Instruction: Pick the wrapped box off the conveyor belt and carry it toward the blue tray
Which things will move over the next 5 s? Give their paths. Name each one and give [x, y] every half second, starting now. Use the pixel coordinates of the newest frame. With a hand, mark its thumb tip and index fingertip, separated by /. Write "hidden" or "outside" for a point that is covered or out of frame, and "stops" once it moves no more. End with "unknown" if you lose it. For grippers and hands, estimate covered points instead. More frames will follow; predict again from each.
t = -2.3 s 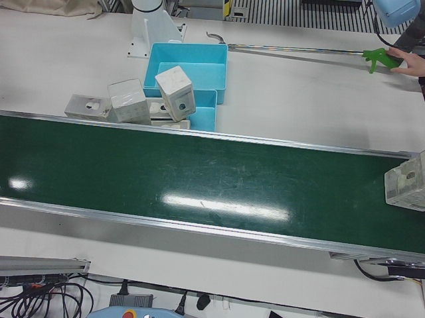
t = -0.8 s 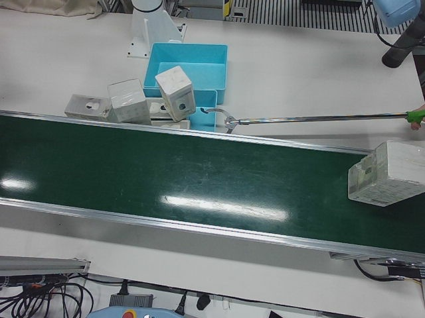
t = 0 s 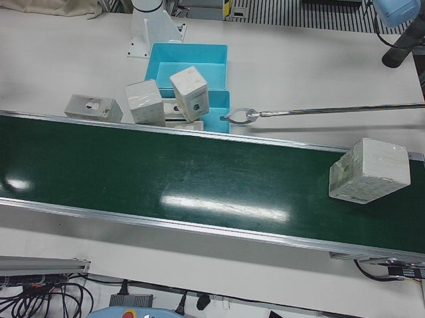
large wrapped white box: [369, 171] [356, 169] [342, 167] [328, 166] [315, 165] [302, 163] [289, 162] [276, 161] [263, 159] [250, 158] [237, 156]
blue plastic tray: [187, 115] [259, 115] [331, 116] [378, 113] [382, 104] [389, 93] [386, 83] [360, 77] [353, 76] stops
reacher tool with green handle: [342, 110] hidden hidden hidden hidden hidden hidden [408, 131] [358, 126] [287, 120] [217, 113]
small wrapped white box: [145, 105] [236, 104] [326, 104] [383, 103] hidden hidden [344, 123] [330, 133] [325, 136] [323, 137] [321, 138]
small wrapped white box: [190, 94] [278, 91] [366, 88] [421, 86] hidden hidden hidden hidden hidden hidden hidden
small wrapped white box: [175, 110] [248, 109] [321, 108] [371, 109] [382, 113] [387, 116] [387, 117] [381, 119] stops
small wrapped white box: [180, 127] [260, 127] [340, 127] [389, 130] [384, 136] [381, 139] stops
human hand: outside outside outside [421, 115]/[418, 126] [422, 115]/[420, 126] outside outside [414, 89]/[417, 76] [383, 97]/[386, 88] [340, 107]/[344, 105] [296, 117]/[301, 122]

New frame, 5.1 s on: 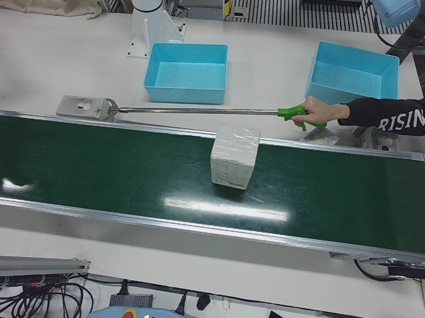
large wrapped white box: [235, 156] [222, 154] [208, 153] [195, 151] [182, 150] [169, 149] [157, 147] [145, 146] [133, 145] [120, 144] [108, 142]
blue plastic tray: [187, 73] [187, 73] [187, 73] [186, 76] [183, 91] [181, 107] [180, 111] stops
reacher tool with green handle: [209, 113] [243, 94] [276, 75] [304, 61] [302, 71] [299, 82] [301, 79] [303, 72] [309, 72] [324, 73] [392, 67]
small wrapped white box: [86, 109] [158, 111] [230, 114] [290, 116] [292, 118] stops
human hand: [292, 118]/[297, 124] [326, 97]/[328, 103] [361, 77]/[360, 83] [392, 61]/[387, 67] [401, 68]/[396, 75] [410, 74]/[405, 83] [407, 72]/[403, 82] [399, 66]/[397, 78] [407, 73]/[407, 83] [418, 82]/[420, 91] outside

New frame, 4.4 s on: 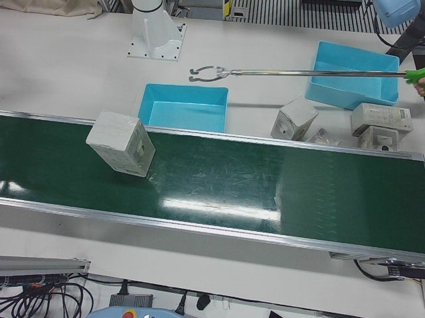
large wrapped white box: [122, 144] [110, 142] [97, 141] [85, 140] [73, 138] [61, 137] [50, 136] [39, 135] [29, 133] [23, 126] [23, 113]
blue plastic tray: [353, 76] [353, 76] [351, 75] [300, 73] [248, 71] [203, 69] stops
reacher tool with green handle: [315, 74] [391, 67] [398, 70] [361, 69] [322, 68] [293, 65] [314, 52] [310, 55] stops
small wrapped white box: [381, 120] [381, 120] [381, 120] [381, 120] [381, 120] [381, 120] [381, 120] [381, 120] [366, 113] [356, 111] [352, 114]
small wrapped white box: [379, 140] [379, 140] [379, 140] [379, 140] [379, 140] [379, 140] [379, 140] [379, 140] [367, 140] [361, 140] [361, 140]
human hand: [418, 82]/[420, 91] outside outside outside outside [380, 73]/[380, 82] [393, 78]/[388, 81] [398, 126]/[377, 101] [378, 122]/[361, 102] outside outside
five-fingered robot hand: outside outside outside outside outside [11, 101]/[0, 149] [17, 102]/[2, 152] [18, 84]/[9, 157] [17, 85]/[16, 159] [17, 81]/[15, 147] [18, 73]/[8, 123]

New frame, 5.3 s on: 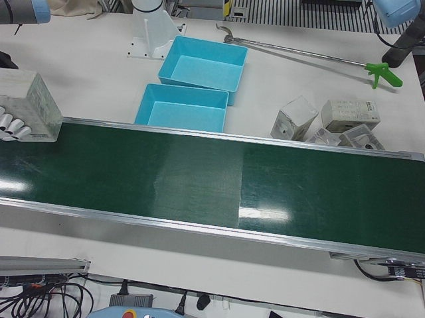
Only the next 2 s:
large wrapped white box: [23, 106] [81, 96] [139, 85] [173, 93] [196, 105]
five-fingered robot hand: [18, 69]/[4, 110] [70, 69]/[68, 103] [122, 68]/[132, 96] [153, 61]/[163, 92] [175, 53]/[182, 89]

